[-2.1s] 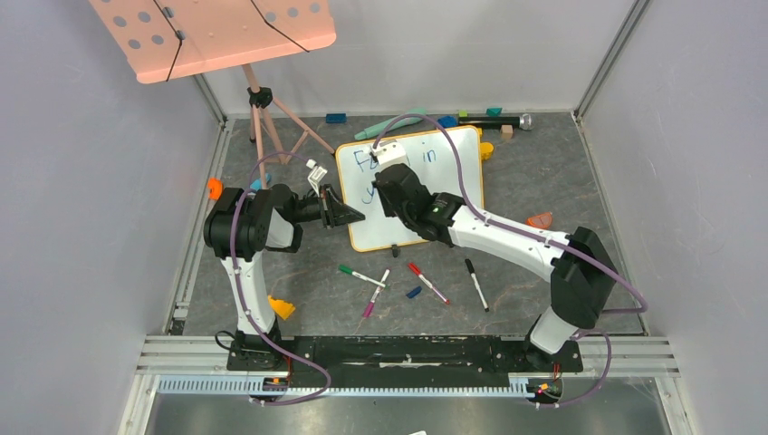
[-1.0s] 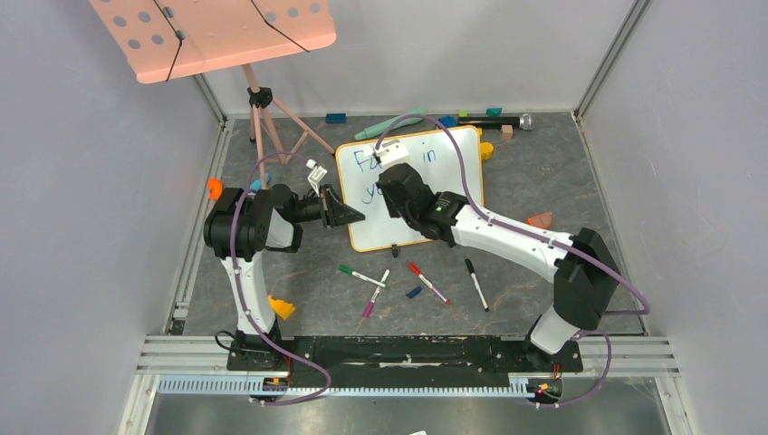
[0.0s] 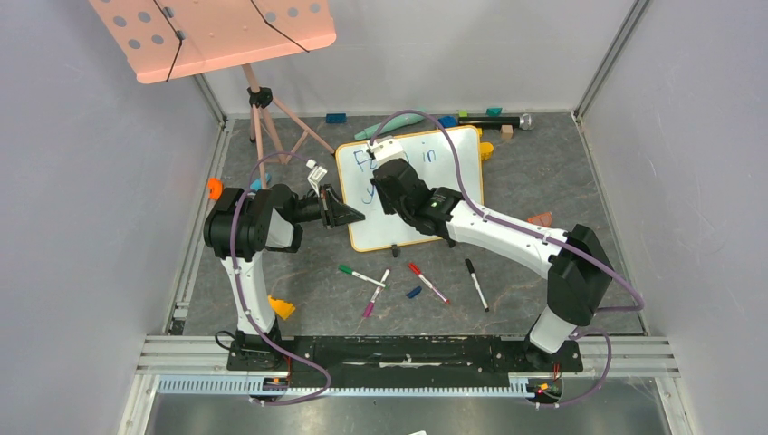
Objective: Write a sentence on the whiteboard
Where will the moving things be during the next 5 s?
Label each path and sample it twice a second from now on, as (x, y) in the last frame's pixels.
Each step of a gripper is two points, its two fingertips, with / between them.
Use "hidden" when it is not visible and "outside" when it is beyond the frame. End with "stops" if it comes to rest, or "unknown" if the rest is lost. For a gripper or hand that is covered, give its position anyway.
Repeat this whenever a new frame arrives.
blue marker: (377, 184) (376, 185) (379, 187) (381, 188) (382, 191) (379, 188) (377, 184) (380, 183) (397, 182) (393, 187) (388, 183)

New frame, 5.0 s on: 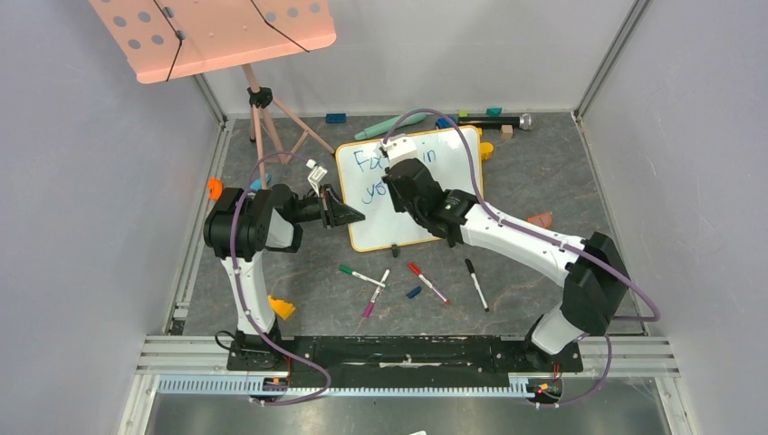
blue marker: (388, 183) (385, 183) (386, 185) (388, 190) (392, 185) (394, 180) (397, 186) (400, 183) (402, 176) stops
robot's right gripper: (397, 187)/(399, 187) (396, 188)/(398, 187) (397, 192)/(399, 191) (400, 197)/(402, 196) (405, 190)/(406, 190) (406, 186)/(407, 186) (408, 194)/(410, 194) (411, 191)/(412, 190) (411, 183)/(413, 182) stops

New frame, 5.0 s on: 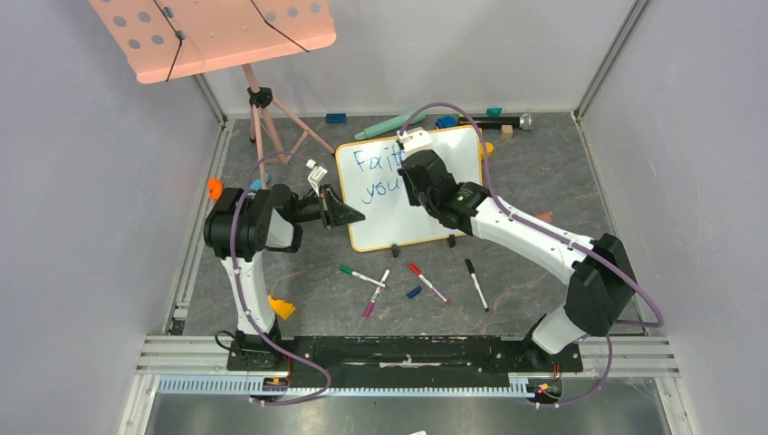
blue marker: (403, 174) (408, 184) (406, 176) (409, 174) (427, 180) (433, 183) (417, 196) (402, 207) (394, 209) stops
robot's right gripper: (414, 183)/(416, 182) (418, 193)/(419, 193) (415, 184)/(417, 184) (418, 181)/(419, 180) (432, 185)/(434, 184) (436, 188)/(438, 188) (419, 202)/(421, 202) (409, 215)/(411, 215) (403, 214)/(405, 213) stops

